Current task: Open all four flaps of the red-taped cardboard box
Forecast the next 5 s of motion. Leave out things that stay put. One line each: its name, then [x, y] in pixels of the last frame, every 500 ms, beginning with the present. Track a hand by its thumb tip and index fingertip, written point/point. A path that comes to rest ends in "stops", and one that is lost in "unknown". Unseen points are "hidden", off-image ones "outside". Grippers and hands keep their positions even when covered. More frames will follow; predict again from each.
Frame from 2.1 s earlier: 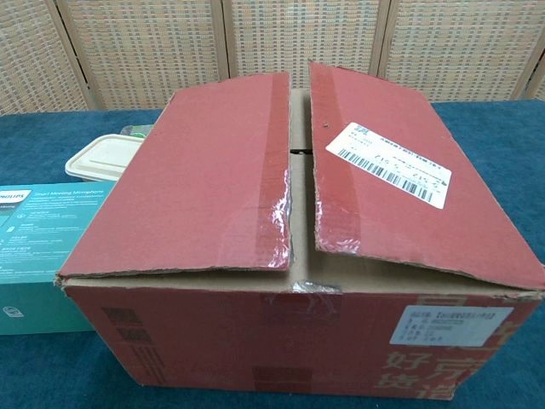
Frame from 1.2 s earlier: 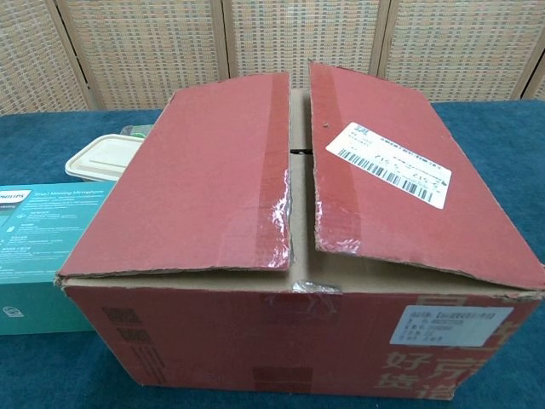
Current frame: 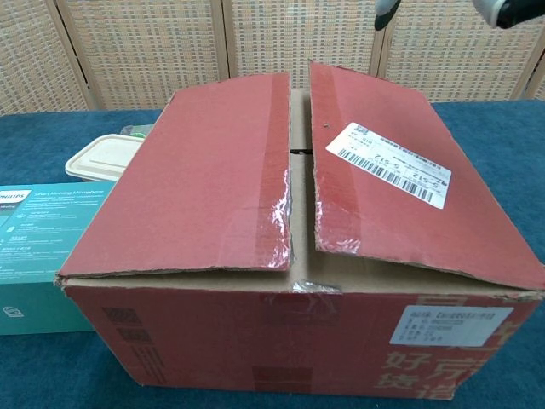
right robot hand: [460, 0]/[380, 17] [396, 9]/[319, 66] [363, 43]/[300, 94] [358, 53]/[299, 101] [352, 55]/[293, 103] [351, 59]/[293, 107] [354, 64]/[298, 111] [375, 25]/[313, 78] [412, 0]/[347, 32] outside outside

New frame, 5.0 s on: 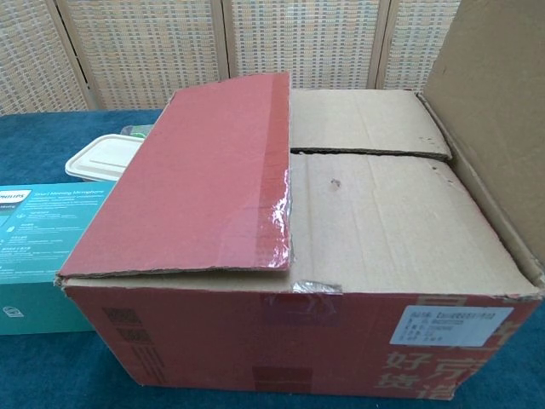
left robot hand: outside outside outside outside [17, 41]/[120, 36] [131, 30]/[231, 56] [243, 60]/[318, 102] [283, 83]/[332, 141] [271, 67]/[304, 136] [256, 24]/[291, 100] [187, 3]/[231, 34]

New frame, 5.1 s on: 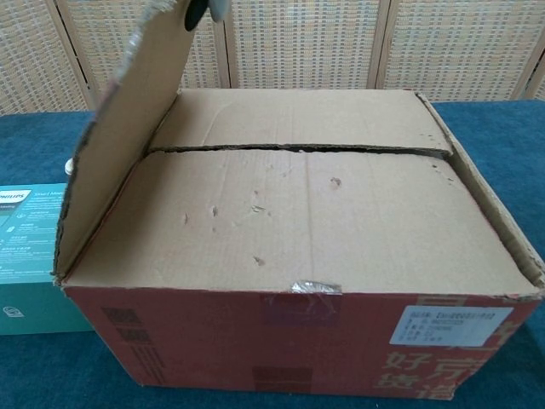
left robot hand: [170, 0]/[217, 20] outside [0, 55]/[25, 9] [26, 85]/[103, 19] [96, 116]/[163, 32] [155, 136]/[220, 50] [183, 160]/[247, 68] [196, 150]/[253, 50] [199, 108]/[249, 20] [195, 41]/[244, 0] [202, 12]/[250, 0]

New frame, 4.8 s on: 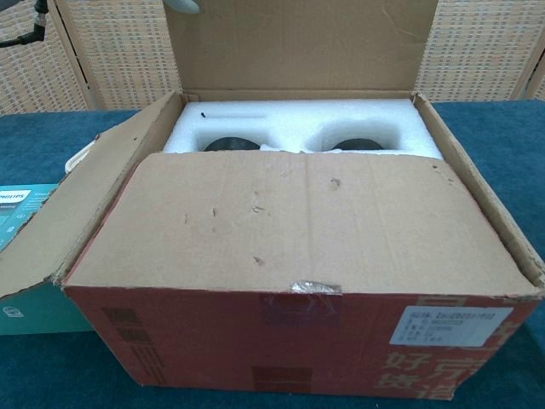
left robot hand: [198, 10]/[247, 0] [209, 15]/[255, 0] [221, 38]/[266, 0] [220, 8]/[231, 28] [224, 53]/[231, 93] [230, 106]/[234, 138] [237, 138]/[237, 158] [236, 102]/[240, 138] [224, 36]/[246, 95] [204, 0]/[252, 54] [173, 0]/[242, 32]

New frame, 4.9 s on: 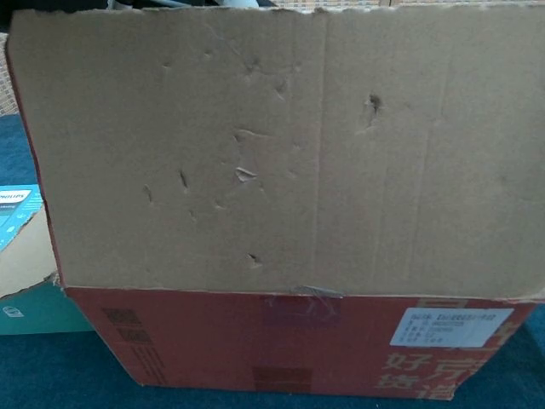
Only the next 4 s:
left robot hand: [187, 0]/[255, 30] [115, 0]/[187, 43] [75, 0]/[187, 64] [34, 0]/[172, 88] [9, 15]/[146, 39] [79, 56]/[163, 0] [95, 62]/[131, 0] outside outside

